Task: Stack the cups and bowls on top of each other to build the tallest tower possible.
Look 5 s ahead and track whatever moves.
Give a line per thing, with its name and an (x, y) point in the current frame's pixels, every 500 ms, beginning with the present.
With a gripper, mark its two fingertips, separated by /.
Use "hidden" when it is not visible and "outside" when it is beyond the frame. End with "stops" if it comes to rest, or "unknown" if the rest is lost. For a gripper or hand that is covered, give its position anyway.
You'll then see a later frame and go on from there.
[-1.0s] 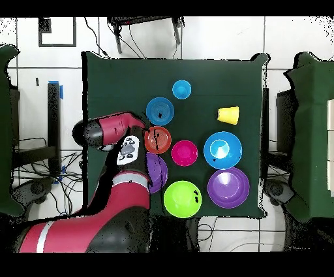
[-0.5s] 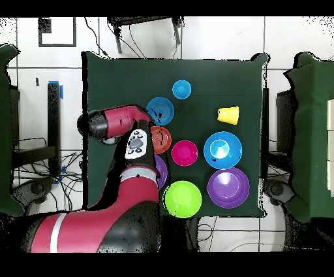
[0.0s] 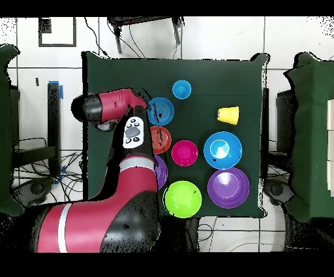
light blue bowl: hidden hidden hidden hidden hidden (109, 95) (104, 89) (108, 81) hidden hidden hidden
gripper: (115, 119)/(125, 120) (110, 109)/(116, 109) (113, 104)/(113, 104) (113, 101)/(113, 101) (109, 93)/(109, 93) (95, 92)/(95, 92) (89, 88)/(89, 88) (91, 79)/(91, 79) (95, 76)/(95, 76) (96, 67)/(96, 67) (105, 50)/(105, 50)

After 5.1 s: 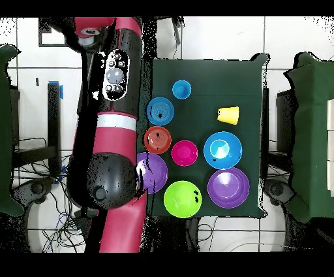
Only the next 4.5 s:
light blue bowl: hidden hidden hidden hidden hidden (182, 15) (187, 15) (184, 18) (180, 23) (179, 27)
gripper: (108, 49)/(108, 49) (128, 43)/(128, 43) (145, 33)/(145, 33) (153, 21)/(153, 21) (159, 14)/(159, 14) (165, 12)/(165, 12) (171, 13)/(171, 13) (167, 17)/(167, 17) (164, 25)/(164, 25) (165, 30)/(165, 30)

